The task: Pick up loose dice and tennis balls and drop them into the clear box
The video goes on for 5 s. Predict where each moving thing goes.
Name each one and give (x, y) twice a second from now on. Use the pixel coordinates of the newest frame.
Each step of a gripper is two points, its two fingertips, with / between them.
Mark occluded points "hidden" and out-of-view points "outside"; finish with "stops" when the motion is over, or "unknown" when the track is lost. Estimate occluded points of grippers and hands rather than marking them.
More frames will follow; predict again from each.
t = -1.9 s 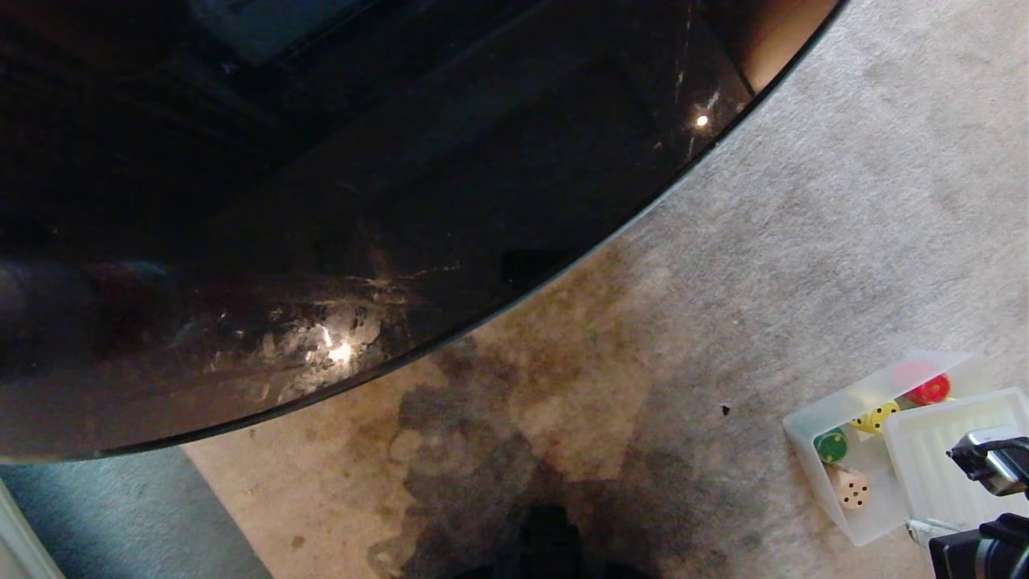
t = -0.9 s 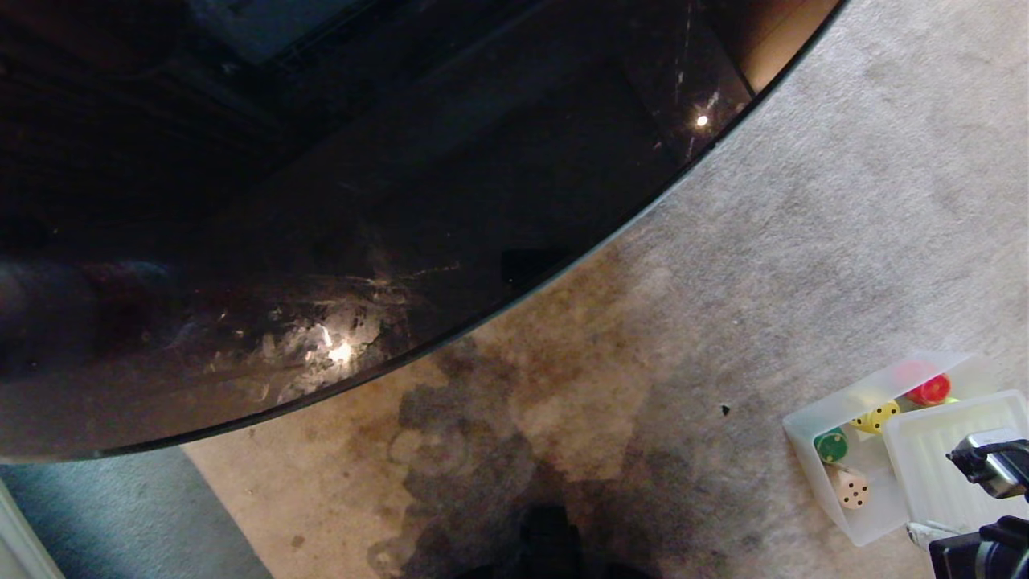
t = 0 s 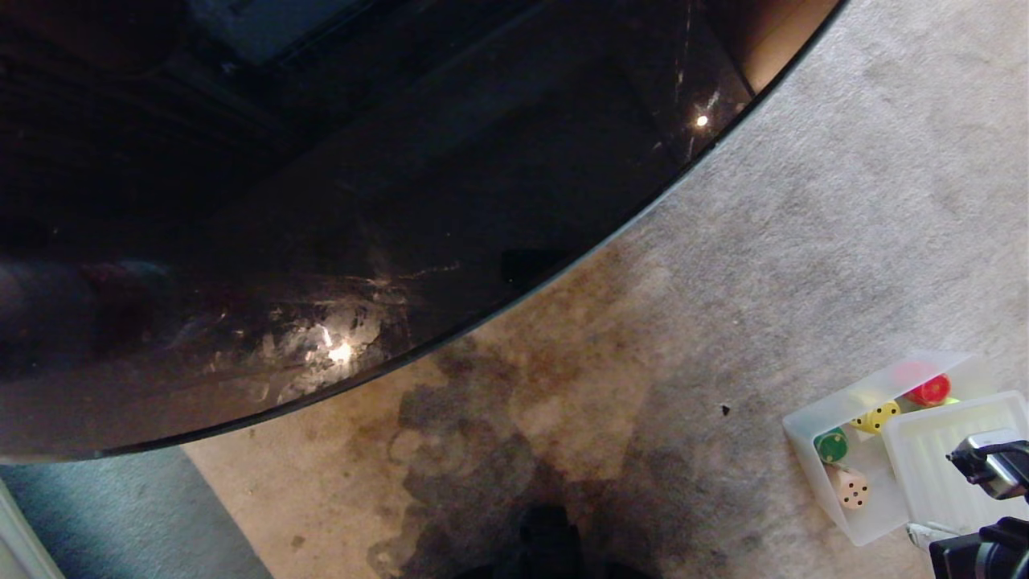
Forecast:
translucent plastic lid: (970, 465) (967, 465) (960, 465) (963, 466) (956, 453) (934, 409) (931, 400) (933, 408) (936, 420) (941, 423) (945, 419)
robot's right gripper: (924, 533)/(928, 532) (924, 533)/(928, 532) (920, 537)/(924, 536) (922, 545)/(926, 543) (921, 546)/(925, 545) (896, 491)/(899, 490) (896, 480)/(899, 478) (896, 489)/(899, 487) (897, 495)/(900, 493) stops

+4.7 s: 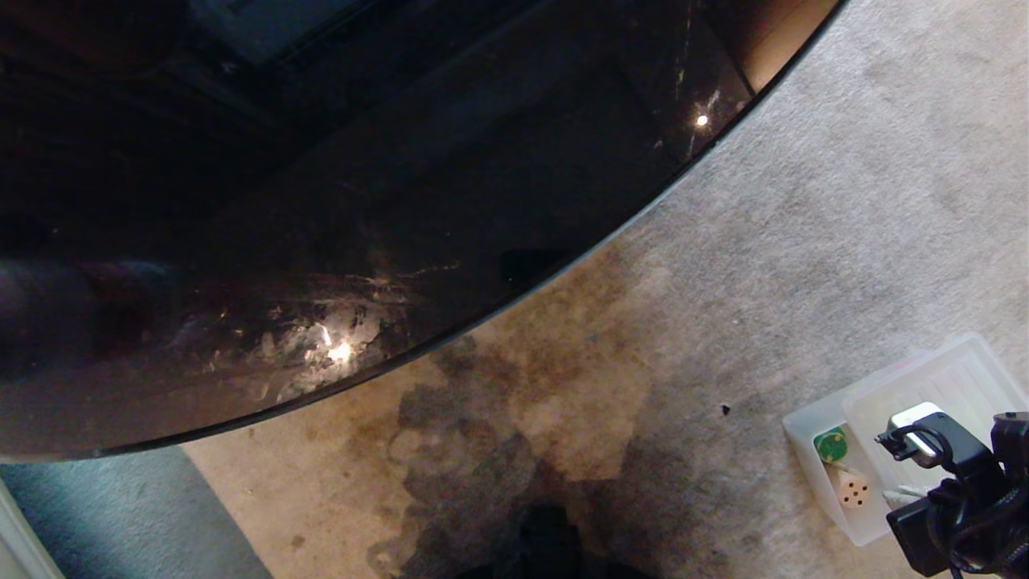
translucent plastic lid: (944, 425) (947, 415) (949, 405) (963, 407) (943, 425) (923, 443) (923, 445) (935, 438) (932, 412) (925, 412) (916, 415)
robot's right gripper: (901, 497)/(904, 496) (900, 498)/(903, 496) (901, 488)/(904, 487) (917, 475)/(920, 473) (893, 493)/(897, 492) (880, 510)/(883, 509) (879, 511)/(882, 509) (890, 492)/(893, 490) (894, 474)/(898, 472) (882, 484)/(885, 483) (865, 493)/(868, 491)

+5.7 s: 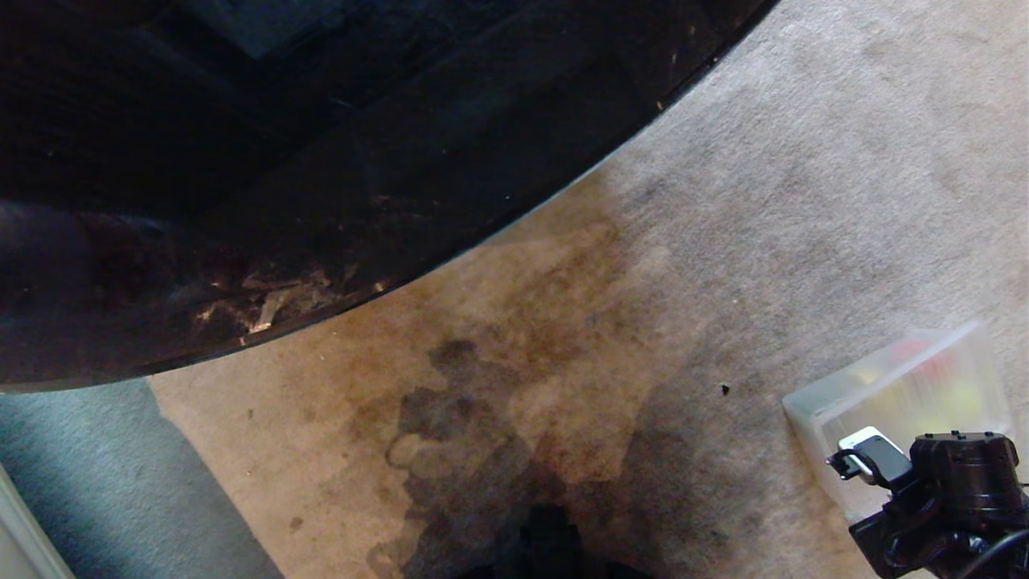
robot's right gripper: (860, 522)/(897, 501) (842, 521)/(899, 493) (854, 457)/(856, 457) (856, 435)/(858, 434) (864, 424)/(866, 424) (867, 370)/(869, 370) (865, 360)/(867, 360) (880, 351)/(882, 351) (883, 364)/(885, 365) (882, 363)/(884, 363) (883, 381)/(884, 381)

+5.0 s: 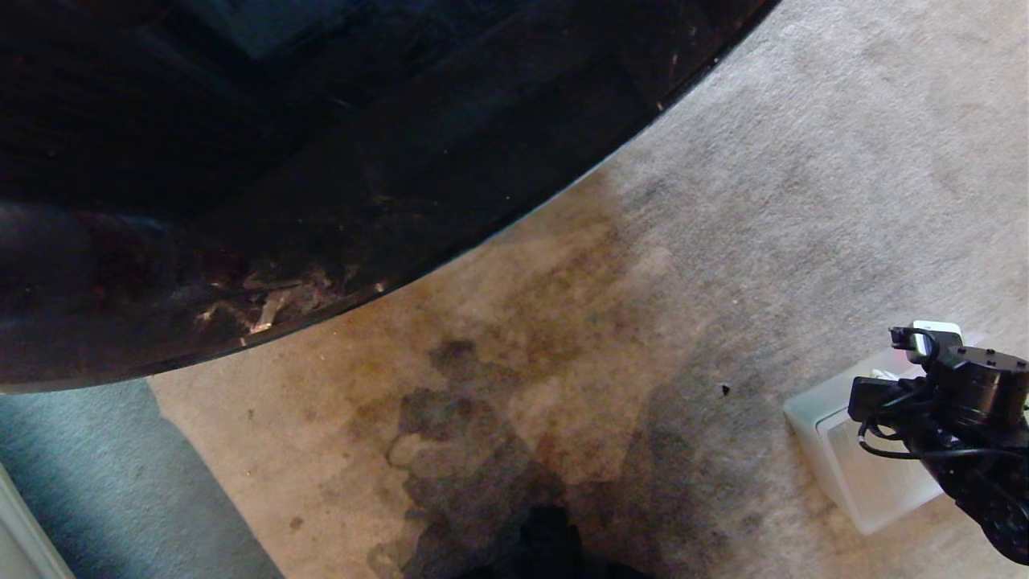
robot's right gripper: (883, 381)/(884, 381) (882, 384)/(884, 385) (883, 345)/(885, 345) (884, 355)/(886, 355) (901, 382)/(903, 382) (998, 460)/(1000, 460) outside outside outside outside outside

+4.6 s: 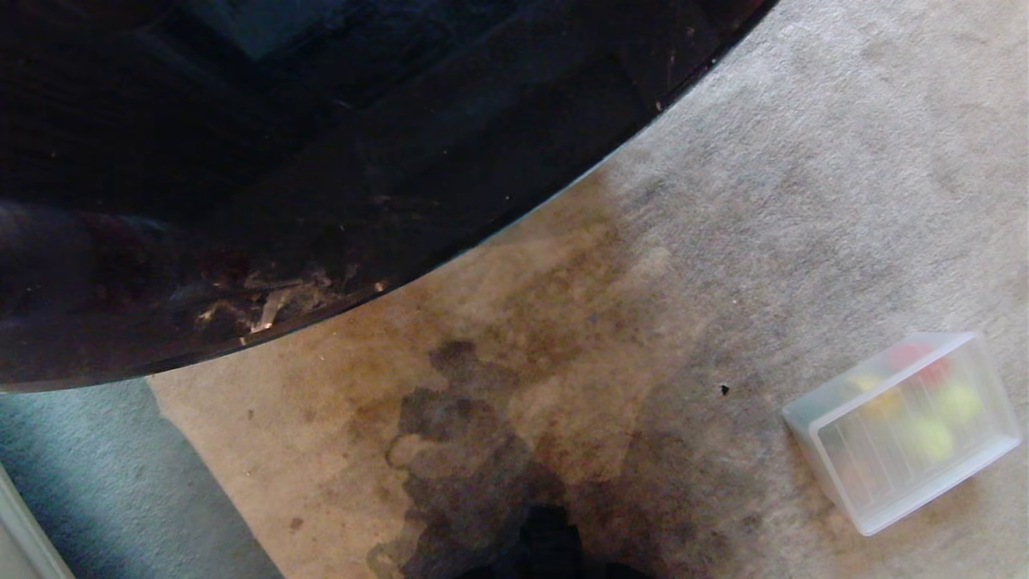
translucent plastic lid: (915, 434) (909, 437) (898, 443) (878, 455) (861, 466) (848, 480) (837, 495) (829, 511) (822, 528) (817, 547) (815, 563)

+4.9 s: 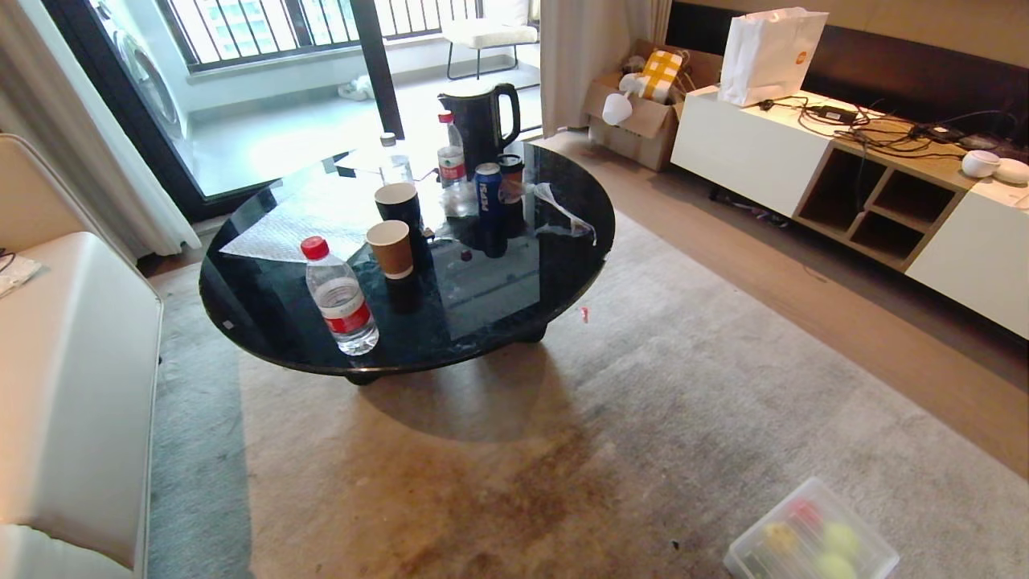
translucent plastic lid: (815, 561) (815, 568) (814, 575) (817, 577) (826, 577) (835, 577) hidden hidden hidden hidden hidden

